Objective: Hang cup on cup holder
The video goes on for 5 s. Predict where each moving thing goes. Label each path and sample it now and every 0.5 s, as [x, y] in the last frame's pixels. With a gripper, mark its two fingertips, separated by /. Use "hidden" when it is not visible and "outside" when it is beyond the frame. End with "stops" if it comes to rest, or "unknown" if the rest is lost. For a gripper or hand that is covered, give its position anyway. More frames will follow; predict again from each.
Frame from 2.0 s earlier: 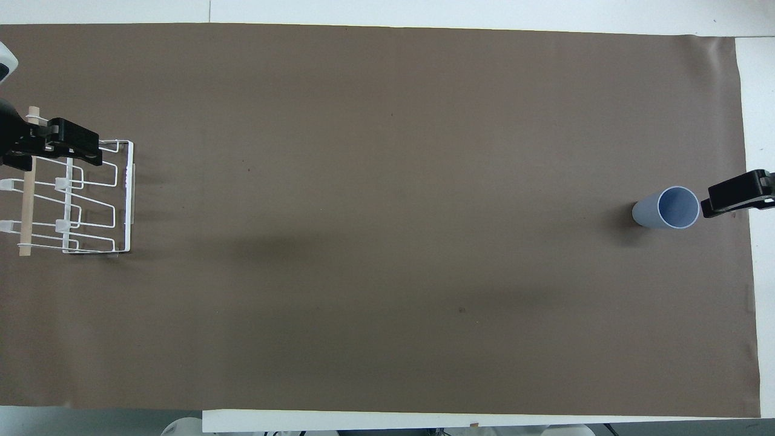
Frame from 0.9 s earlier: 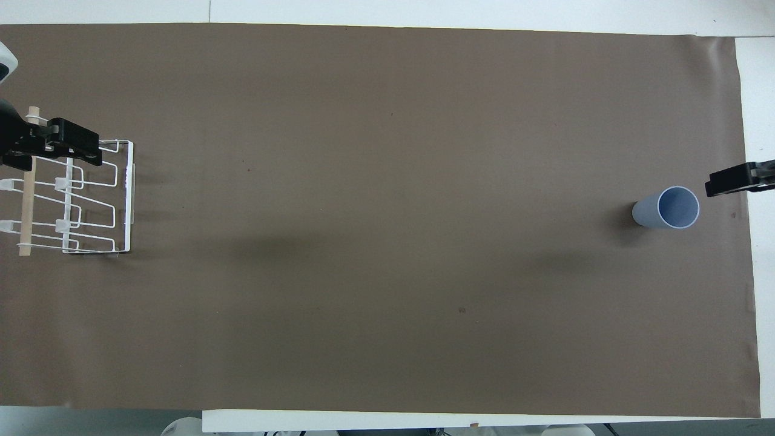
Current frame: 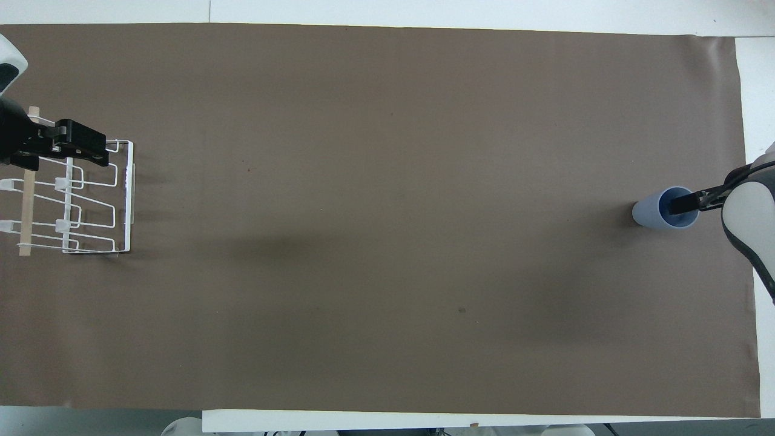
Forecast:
light blue cup: [666, 208] [666, 208] [666, 208] [662, 211] [639, 208] [521, 196] [426, 190] [349, 195] [324, 202] [317, 205] [317, 206]
robot's left gripper: [102, 158]/[36, 163] [102, 158]/[36, 163] [102, 158]/[37, 163] [106, 161]/[40, 166] [93, 160]/[28, 167] [121, 152]/[58, 171] [157, 149]/[102, 181] [210, 134]/[196, 197] [270, 160]/[258, 225] [296, 181]/[285, 240] [313, 173]/[304, 231]
robot's right gripper: [720, 198]/[674, 207] [715, 198]/[674, 206] [697, 202]/[672, 207] [682, 207]/[678, 208] [661, 204]/[659, 204] [531, 199]/[529, 199] [446, 201]/[445, 200] [369, 207]/[368, 205] [338, 220]/[337, 219] stops

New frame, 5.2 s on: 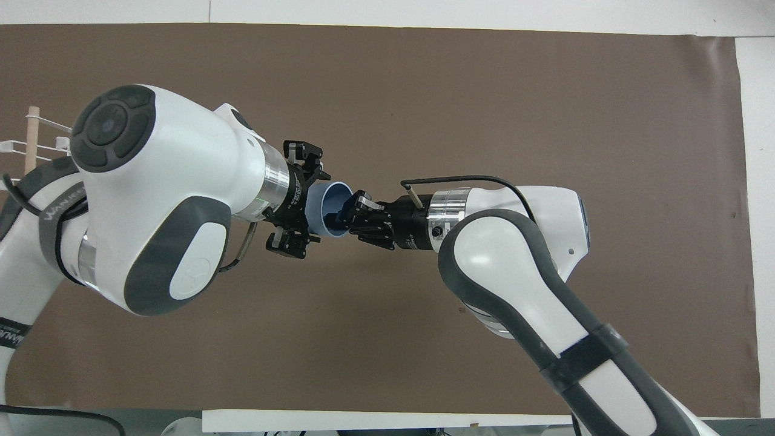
light blue cup: [317, 207] [320, 210] [320, 210] [317, 208] [273, 191] [168, 156] [44, 94] hidden [23, 90] [22, 106] [33, 126]
robot's left gripper: [325, 181]/[316, 237] [328, 187]/[319, 233] [328, 186]/[319, 232] [331, 188]/[320, 234] [279, 164]/[267, 209] [180, 145]/[151, 184] [50, 90]/[8, 122] [5, 64]/outside [26, 78]/outside [19, 91]/[2, 135] [33, 109]/[18, 152]
robot's right gripper: [334, 223]/[333, 222] [336, 224]/[335, 223] [336, 223]/[335, 222] [352, 225]/[330, 202] [373, 205]/[350, 174] [452, 184]/[424, 159] [604, 183]/[562, 178] [718, 175]/[657, 180] outside/[701, 193] outside/[711, 196] outside/[717, 198]

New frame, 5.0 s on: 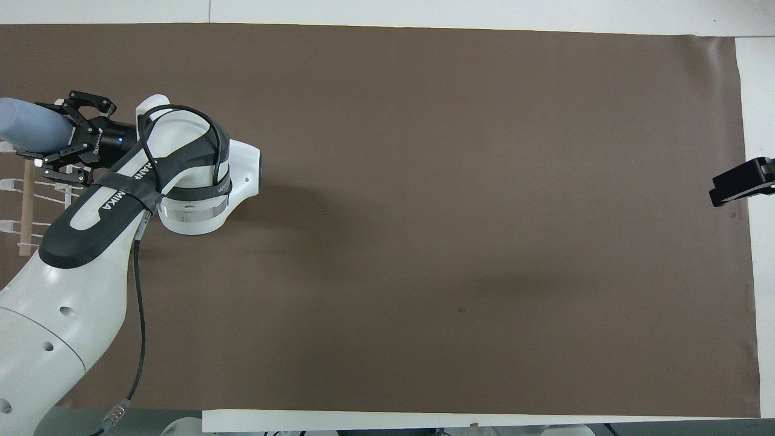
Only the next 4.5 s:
light blue cup: [33, 126] [44, 140] [53, 141] [59, 141] [82, 152] hidden [86, 154] stops
robot's left gripper: [32, 108]/[18, 152] [43, 123]/[31, 164] [50, 122]/[38, 162] [60, 124]/[47, 163] [53, 103]/[43, 153] [4, 70]/outside outside [32, 120]/outside [122, 116]/[62, 142] [119, 164]/[49, 168]

